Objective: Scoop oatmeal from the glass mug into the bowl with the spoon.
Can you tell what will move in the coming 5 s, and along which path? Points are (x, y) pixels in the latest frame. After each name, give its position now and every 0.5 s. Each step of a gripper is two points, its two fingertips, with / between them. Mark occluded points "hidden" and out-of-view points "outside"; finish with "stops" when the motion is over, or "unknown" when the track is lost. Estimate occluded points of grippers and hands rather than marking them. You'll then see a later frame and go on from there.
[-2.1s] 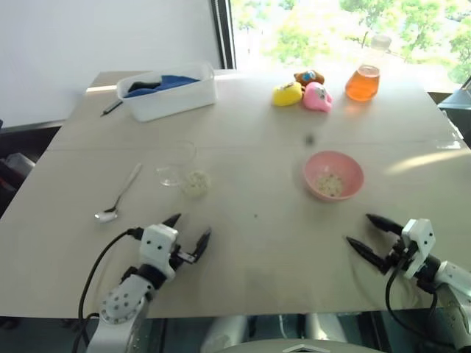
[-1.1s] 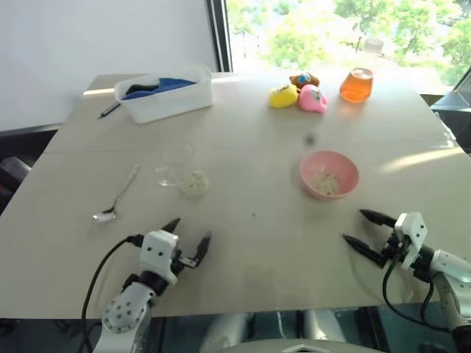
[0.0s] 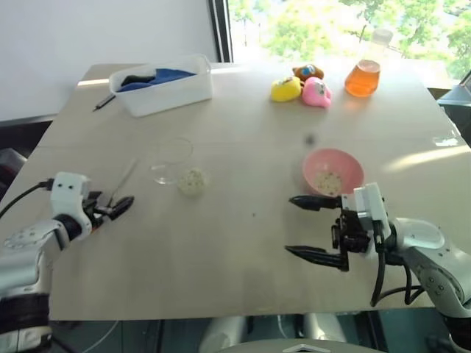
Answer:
metal spoon: (112, 194) (116, 210) (123, 258) (194, 251) (233, 229) (238, 229) (241, 226) (246, 207) (248, 185) (255, 167) (257, 166)
glass mug: (180, 168) (179, 170) (176, 174) (177, 171) (173, 171) (171, 171) (171, 171) (171, 171) (172, 171) (177, 168) (183, 165)
left gripper: (102, 192)/(134, 197) (112, 213)/(128, 215) (119, 266)/(123, 268) (189, 256)/(192, 259) (228, 235)/(231, 238) (233, 235)/(236, 238) (224, 231)/(233, 237) (170, 208)/(204, 225) (121, 183)/(163, 191) (131, 170)/(169, 179) (134, 159)/(173, 170)
right gripper: (285, 247)/(288, 200) (287, 248)/(291, 202) (288, 245)/(292, 201) (260, 218)/(274, 198) (237, 199)/(248, 197) (236, 195)/(242, 194) (243, 190)/(248, 189) (255, 170)/(259, 170) (258, 148)/(263, 147) (267, 129)/(272, 129) (269, 129)/(273, 129)

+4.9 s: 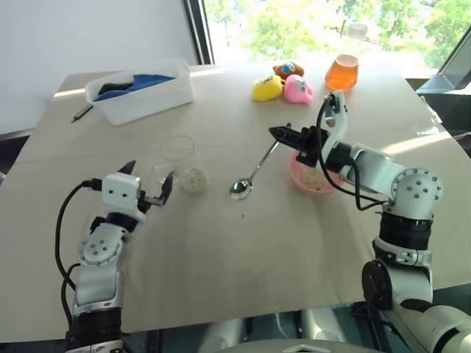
metal spoon: (257, 166) (258, 165) (258, 165) (258, 166) (258, 166) (254, 133) (243, 130) (236, 154) (241, 146) (264, 130) (280, 118)
glass mug: (183, 165) (183, 165) (185, 164) (187, 164) (190, 166) (199, 162) (223, 161) (229, 163) (231, 166) (240, 156) (253, 148)
left gripper: (135, 160)/(174, 171) (130, 156)/(169, 165) (150, 155)/(171, 164) (159, 155)/(169, 160) (161, 152)/(167, 154) (172, 152)/(177, 155) (197, 147)/(202, 150) (204, 146)/(209, 150) (208, 146)/(213, 150) (216, 139)/(221, 142) (229, 130)/(234, 133)
right gripper: (269, 129)/(273, 129) (271, 127)/(275, 127) (270, 128)/(275, 128) (269, 130)/(273, 130) (268, 130)/(272, 130) (267, 91)/(272, 90) (245, 91)/(250, 91) (232, 122)/(236, 121) (248, 108)/(252, 107) (282, 90)/(286, 88) (302, 79)/(306, 78)

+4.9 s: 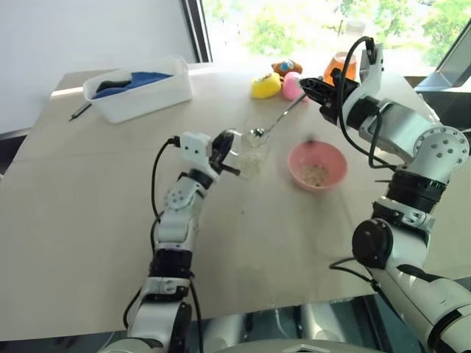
metal spoon: (277, 121) (288, 106) (305, 98) (337, 112) (341, 139) (332, 140) (335, 104) (280, 115) (251, 156) stops
glass mug: (252, 149) (255, 148) (255, 149) (255, 149) (252, 150) (249, 150) (247, 150) (247, 152) (243, 157) stops
left gripper: (228, 130)/(233, 133) (232, 129)/(238, 132) (233, 128)/(238, 131) (233, 128)/(238, 131) (230, 129)/(235, 131) (226, 130)/(231, 133) (224, 132)/(229, 135) (224, 135)/(230, 138) (220, 142)/(227, 146) (217, 147)/(224, 151) (213, 152)/(221, 156)
right gripper: (299, 82)/(303, 80) (315, 70)/(319, 68) (337, 63)/(341, 62) (372, 79)/(376, 78) (363, 106)/(368, 104) (339, 106)/(343, 104) (355, 65)/(360, 64) (298, 72)/(302, 71) (269, 76)/(280, 74) (284, 75)/(293, 73) (298, 74)/(307, 72)

